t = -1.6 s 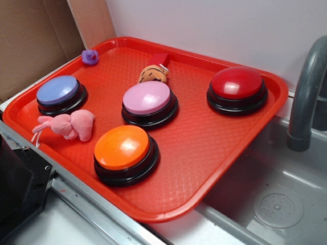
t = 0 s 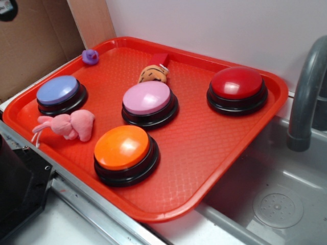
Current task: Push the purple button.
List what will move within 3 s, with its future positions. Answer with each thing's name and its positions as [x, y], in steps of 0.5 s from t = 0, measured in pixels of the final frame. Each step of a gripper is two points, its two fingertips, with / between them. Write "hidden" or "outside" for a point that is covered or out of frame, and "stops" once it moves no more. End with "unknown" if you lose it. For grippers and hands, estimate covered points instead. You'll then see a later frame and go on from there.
robot's right gripper: outside/[14, 22] [6, 42]/[33, 47] [21, 69]/[48, 75] [32, 81]/[59, 87] [35, 80]/[63, 86] [23, 62]/[53, 68] [10, 59]/[38, 65]

